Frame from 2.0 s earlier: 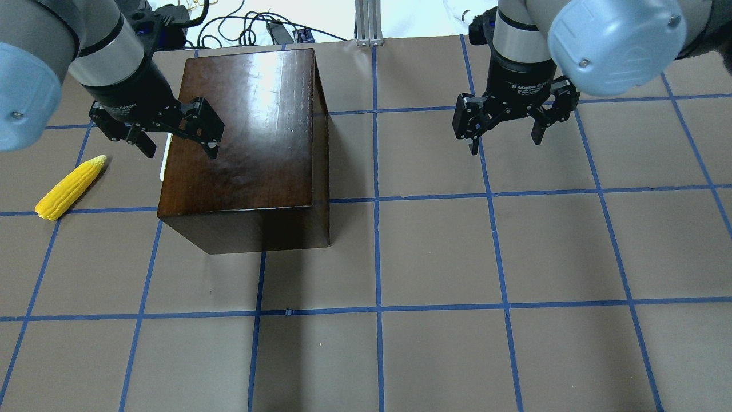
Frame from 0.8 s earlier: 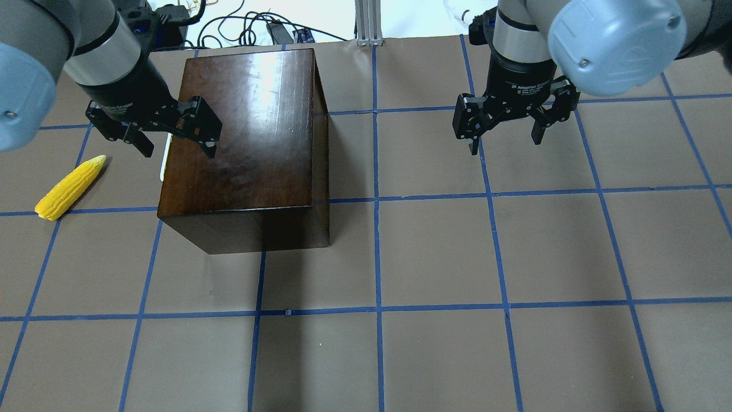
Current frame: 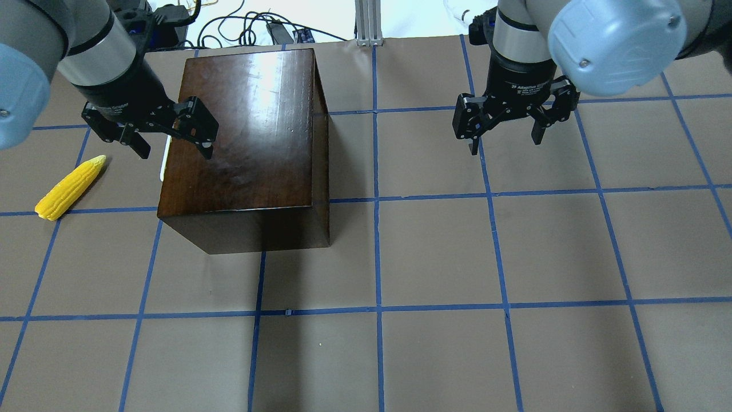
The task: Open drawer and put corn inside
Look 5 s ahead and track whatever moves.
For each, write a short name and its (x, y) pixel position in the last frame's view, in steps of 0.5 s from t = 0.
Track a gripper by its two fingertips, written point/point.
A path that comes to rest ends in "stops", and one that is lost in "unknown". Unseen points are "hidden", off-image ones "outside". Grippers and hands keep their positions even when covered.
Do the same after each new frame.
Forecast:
robot's left gripper: (151, 154)/(208, 153) (143, 150)/(200, 148) (144, 150)/(201, 148) (133, 144)/(191, 140) (95, 124)/(153, 116) (56, 123)/(111, 112) (50, 136)/(94, 126) (83, 142)/(119, 133) (103, 143)/(135, 134) (125, 145)/(153, 131) (134, 151)/(161, 134)

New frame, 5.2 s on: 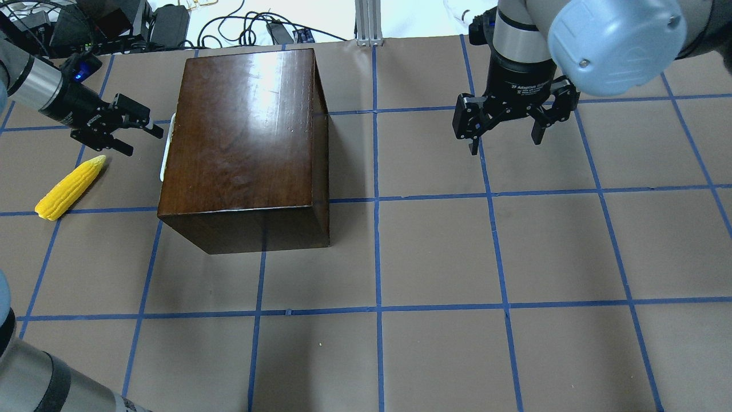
wooden drawer with white handle: (236, 150) (236, 150) (236, 150) (236, 150) (236, 150) (235, 150) (230, 150) (224, 150) (217, 151) (211, 151) (207, 151)
robot's left gripper: (137, 152)/(164, 136) (145, 157)/(172, 141) (152, 164)/(178, 149) (156, 170)/(182, 155) (158, 172)/(183, 157) (156, 169)/(182, 155) (149, 169)/(175, 156) (142, 167)/(169, 155) (131, 164)/(159, 153) (125, 164)/(153, 153) (117, 165)/(145, 156)

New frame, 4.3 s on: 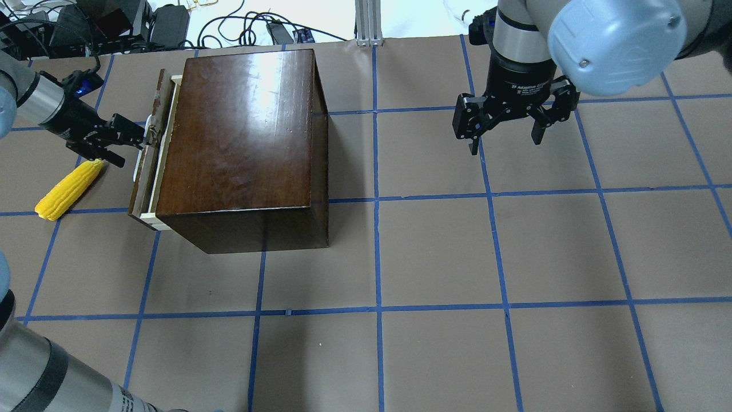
wooden drawer with white handle: (213, 151) (209, 151) (205, 151) (200, 151) (191, 152) (182, 152) (176, 153) stops
robot's left gripper: (127, 164)/(156, 153) (119, 166)/(147, 156) (116, 165)/(145, 156) (106, 157)/(136, 150) (96, 160)/(125, 153) (87, 159)/(118, 154) (85, 159)/(115, 153) (75, 153)/(107, 148) (41, 153)/(74, 153) (33, 158)/(59, 170) (42, 175)/(62, 194)

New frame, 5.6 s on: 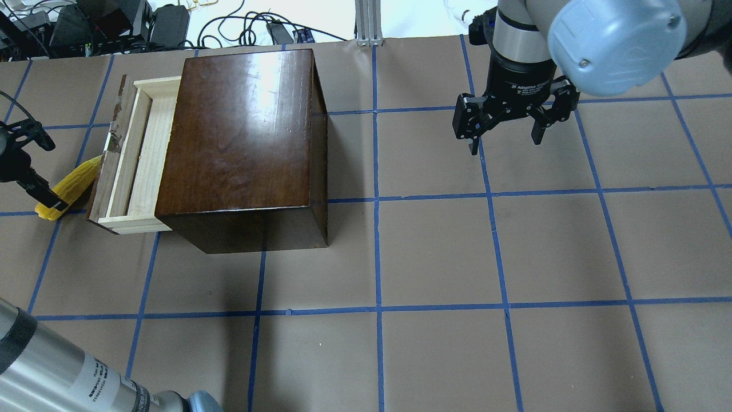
yellow corn cob: (71, 188) (70, 187) (67, 185) (51, 164) (36, 134) (39, 103) (76, 103) (118, 115) (135, 125) (148, 132) (155, 132)
robot's left gripper: (47, 187)/(66, 208) (50, 191)/(67, 210) (53, 195)/(62, 204) (38, 176)/(49, 184) (16, 146)/(25, 151) (26, 120)/(38, 122) (77, 119)/(89, 119) (115, 133)/(126, 132) (134, 148)/(144, 146) (145, 147)/(155, 145) (153, 146)/(162, 145)

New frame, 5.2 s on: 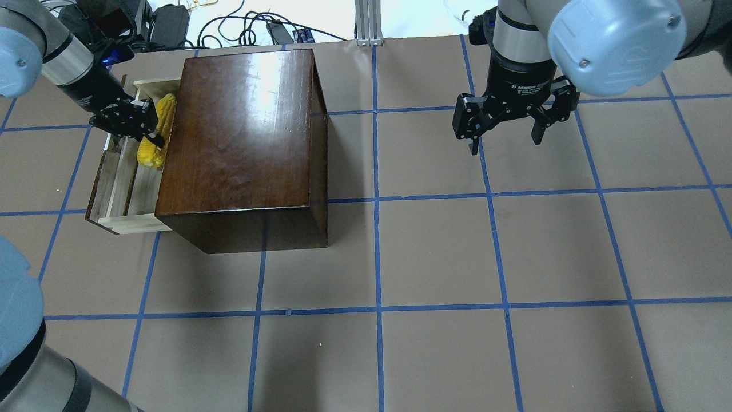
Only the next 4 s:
robot's left gripper: (152, 147)/(163, 145) (131, 142)/(166, 135) (109, 131)/(148, 126) (88, 113)/(134, 110) (130, 102)/(180, 101) (160, 121)/(212, 121) (168, 134)/(222, 133) (174, 151)/(228, 150) (178, 153)/(233, 152)

